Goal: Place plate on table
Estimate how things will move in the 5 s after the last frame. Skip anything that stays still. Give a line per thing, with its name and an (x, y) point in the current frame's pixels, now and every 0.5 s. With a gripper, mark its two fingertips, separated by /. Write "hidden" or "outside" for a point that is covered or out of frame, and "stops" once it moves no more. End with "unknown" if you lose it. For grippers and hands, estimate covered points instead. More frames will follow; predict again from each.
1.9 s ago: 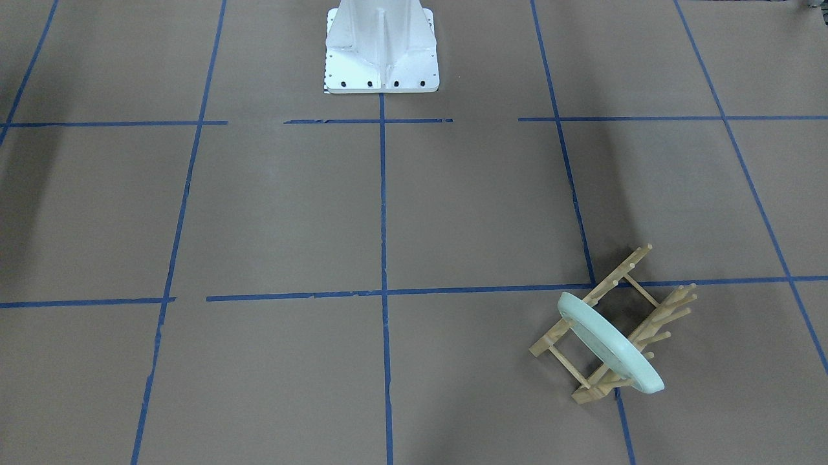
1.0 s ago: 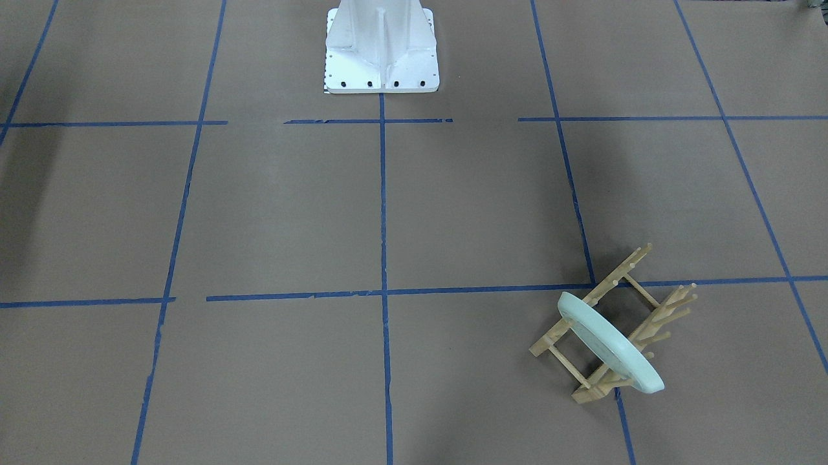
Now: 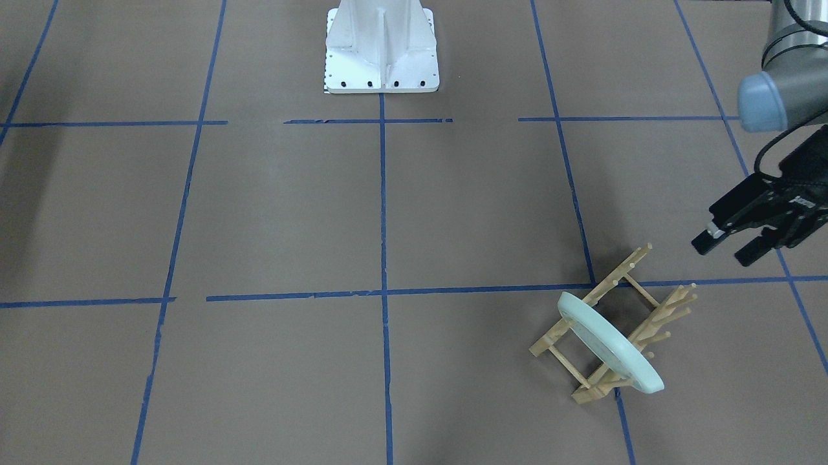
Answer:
pale green plate: (611, 342) (611, 342) (611, 342) (618, 344) (631, 348) (644, 352) (642, 322) (627, 264) (592, 235) (545, 222) (507, 214)
wooden dish rack: (615, 325) (615, 325) (615, 325) (611, 328) (605, 333) (599, 338) stops
robot's left gripper: (712, 265)/(675, 256) (624, 300)/(606, 310) (611, 322)/(595, 337) (603, 337)/(597, 343) (603, 338)/(601, 340) (628, 340)/(626, 342) (682, 311)/(681, 312) (651, 221)/(647, 220) (511, 201)/(503, 201) (477, 190)/(470, 190) (475, 195)/(470, 195)

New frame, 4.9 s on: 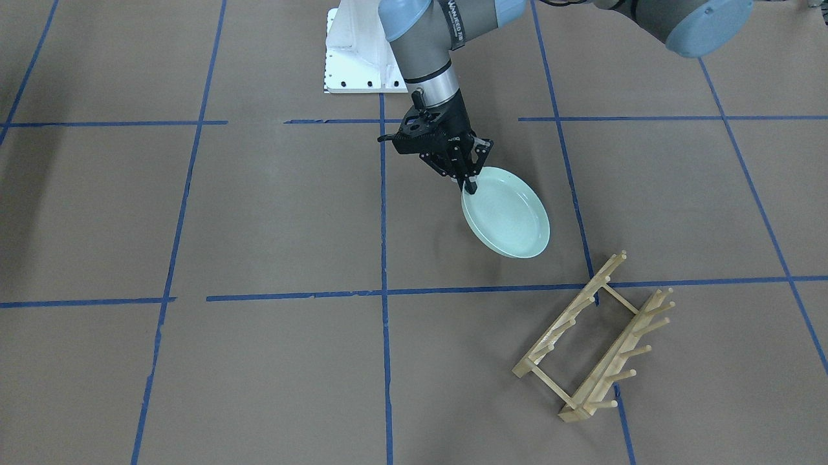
pale green plate: (506, 212) (514, 226) (519, 229) (524, 232) stops
robot's left gripper: (473, 193)/(468, 193) (495, 202)/(477, 202) (502, 196)/(462, 193) (555, 213)/(502, 202) (713, 255)/(640, 225) outside/(766, 238) outside outside outside stops

